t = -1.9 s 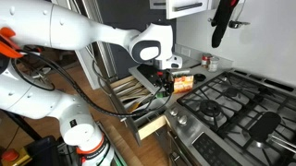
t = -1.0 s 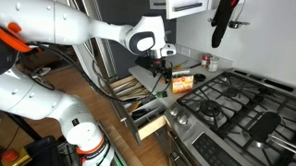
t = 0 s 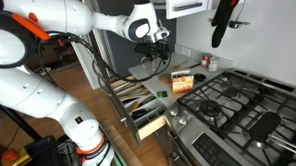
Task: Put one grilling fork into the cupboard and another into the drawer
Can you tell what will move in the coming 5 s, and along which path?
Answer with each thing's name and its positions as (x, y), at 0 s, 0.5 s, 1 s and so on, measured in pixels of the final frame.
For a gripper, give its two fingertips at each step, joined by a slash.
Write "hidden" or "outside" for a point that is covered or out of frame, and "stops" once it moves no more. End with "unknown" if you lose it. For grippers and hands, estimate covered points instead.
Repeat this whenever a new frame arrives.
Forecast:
gripper: (165, 64)/(153, 62) (157, 64)/(146, 61) (158, 63)/(147, 60) (158, 60)/(147, 57) (157, 60)/(146, 58) (157, 60)/(147, 58) (158, 61)/(147, 59) stops

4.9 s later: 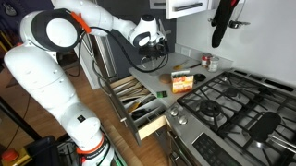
thin metal grilling fork: (154, 64) (154, 64) (154, 64) (154, 61) (153, 58) (153, 53) (152, 48) (152, 45) (151, 37) (149, 25) (149, 17)
gripper: (157, 59)/(149, 58) (156, 60)/(150, 59) (154, 60)/(153, 59) (155, 58)/(153, 58) (157, 52)/(155, 52) (157, 52)/(155, 52) (162, 36)/(160, 36) (162, 30)/(160, 29) (162, 22)/(160, 22) (164, 8)/(162, 8) (166, 5)/(165, 5)

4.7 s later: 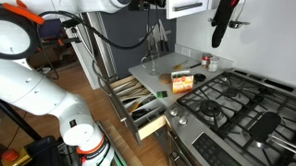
thin metal grilling fork: (148, 20) (149, 15) (150, 10) (150, 5) hidden hidden hidden hidden hidden hidden hidden
gripper: (165, 6)/(163, 6) (166, 5)/(165, 5) (166, 0)/(164, 0) outside outside outside outside outside outside outside outside

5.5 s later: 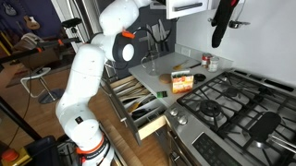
gripper: outside outside outside outside outside outside (160, 6)/(150, 5) (152, 25)/(142, 25) (153, 28)/(142, 28) (151, 42)/(140, 42) (153, 50)/(143, 49)

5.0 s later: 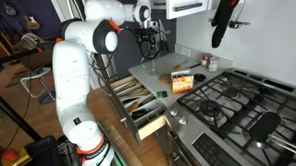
thin metal grilling fork: (153, 63) (153, 63) (153, 63) (153, 63) (153, 63) (153, 63) (150, 59) (145, 58) (143, 59) (139, 63) (131, 72)
gripper: (153, 50)/(143, 49) (157, 52)/(147, 52) (156, 54)/(150, 54) (156, 54)/(150, 54) (154, 54)/(150, 54) (153, 55)/(151, 55) (151, 51)/(150, 51) (139, 51)/(138, 51) (140, 51)/(139, 51) (137, 55)/(135, 55) (126, 69)/(125, 69)

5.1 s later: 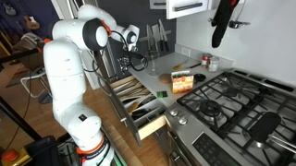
thin metal grilling fork: (129, 75) (129, 75) (128, 77) (126, 80) (124, 83) (124, 85) stops
gripper: (125, 72)/(123, 72) (125, 72)/(123, 72) (122, 75)/(121, 75) (120, 80)/(118, 80) (119, 79)/(117, 79) (122, 81)/(121, 80) (119, 83)/(118, 82) (121, 81)/(120, 80) (122, 81)/(122, 80) (124, 80)/(124, 79) (126, 80)/(125, 78)

